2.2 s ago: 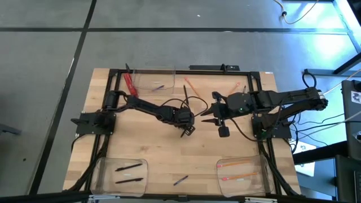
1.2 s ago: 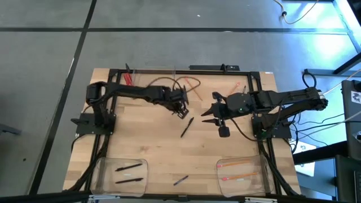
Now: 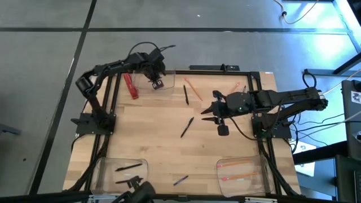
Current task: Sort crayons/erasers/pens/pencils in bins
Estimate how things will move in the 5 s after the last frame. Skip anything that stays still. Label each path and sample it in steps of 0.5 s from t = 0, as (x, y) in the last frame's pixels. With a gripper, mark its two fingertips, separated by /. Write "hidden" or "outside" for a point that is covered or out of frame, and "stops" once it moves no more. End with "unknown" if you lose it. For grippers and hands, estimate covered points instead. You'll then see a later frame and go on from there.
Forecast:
robot's left gripper: (158, 80)/(158, 80) (158, 79)/(159, 80) (158, 77)/(159, 80) (168, 91)/(170, 94) (170, 106)/(172, 109) (169, 112)/(171, 115) (169, 114)/(171, 117) (169, 114)/(171, 117) (186, 115)/(188, 117) (190, 118)/(192, 119) (190, 117)/(192, 118)
robot's right gripper: (202, 119)/(201, 114) (202, 119)/(201, 113) (202, 114)/(202, 109) (207, 110)/(207, 105) (200, 116)/(200, 111) (193, 124)/(191, 120) (192, 122)/(190, 118) (199, 121)/(198, 117) (207, 115)/(206, 110) (214, 113)/(213, 108) (214, 114)/(212, 109)

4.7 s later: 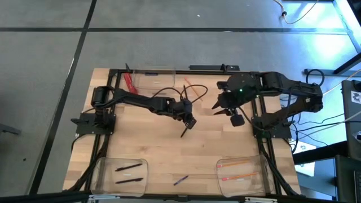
black pen: (187, 127) (187, 127) (187, 127) (187, 127) (187, 127) (187, 127) (187, 127) (185, 126) (184, 125) (180, 123) (175, 122)
robot's left gripper: (190, 117)/(192, 119) (190, 117)/(192, 119) (189, 115)/(191, 117) (185, 115)/(190, 119) (189, 117)/(194, 122) (188, 120)/(193, 125) (189, 120)/(193, 124) (189, 122)/(190, 123) (189, 121)/(190, 122) (186, 120)/(186, 121) (183, 117)/(184, 118)

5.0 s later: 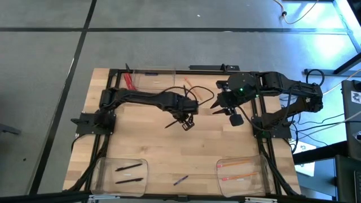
black pen: (175, 122) (166, 128) (179, 119) (185, 118) stops
robot's left gripper: (183, 117)/(184, 118) (173, 122)/(173, 122) (168, 120)/(168, 120) (168, 120)/(168, 120) (169, 116)/(170, 119) (174, 116)/(174, 119) (179, 114)/(178, 116) stops

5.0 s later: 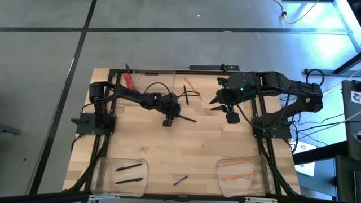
black pen: (186, 118) (186, 116) (184, 115) (179, 115) (169, 117) (155, 129) (140, 140) (138, 149) (137, 158) (135, 167) (135, 168)
robot's left gripper: (178, 114)/(177, 117) (177, 115)/(176, 117) (176, 117)/(176, 117) (172, 115)/(172, 116) (162, 116)/(162, 117) (144, 125)/(144, 125) (129, 140)/(129, 141) (112, 157)/(112, 157) (117, 167)/(117, 167) (122, 167)/(122, 167) (122, 166)/(122, 168)

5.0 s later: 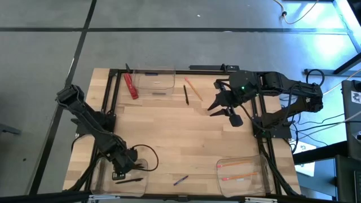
black pen: (135, 168) (130, 174) stops
robot's left gripper: (122, 166)/(122, 168) (120, 166)/(120, 169) (136, 150)/(137, 152) (144, 131)/(146, 133) (147, 131)/(148, 133) (158, 137)/(158, 141) (158, 144)/(158, 148) (156, 147)/(156, 151) stops
robot's right gripper: (210, 116)/(208, 111) (210, 116)/(208, 111) (210, 116)/(208, 111) (203, 113)/(202, 108) (198, 123)/(195, 118) (199, 137)/(196, 132) (190, 161)/(187, 156) (185, 175)/(182, 171) (184, 182)/(181, 178) (183, 184)/(181, 180) (184, 181)/(181, 177)

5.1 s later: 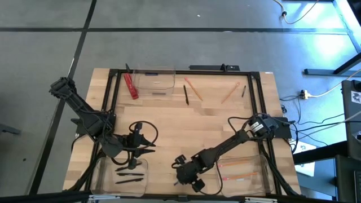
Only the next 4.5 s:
purple crayon: (180, 180) (180, 180) (180, 178) (179, 176) (173, 163) (167, 142) (163, 112) (160, 81) stops
robot's left gripper: (156, 147)/(155, 151) (156, 147)/(155, 151) (156, 147)/(155, 151) (156, 147)/(155, 151) (156, 147)/(155, 151) (152, 143)/(152, 147) (149, 128)/(150, 131) (151, 108)/(153, 110) (148, 92)/(151, 94) (146, 89)/(149, 90)
robot's right gripper: (184, 180)/(182, 177) (183, 177)/(183, 176) (182, 176)/(182, 175) (179, 174)/(179, 173) (175, 164)/(175, 163) (169, 144)/(169, 143) (162, 119)/(162, 118) (162, 82)/(161, 81) (165, 77)/(165, 76) (163, 79)/(163, 79)

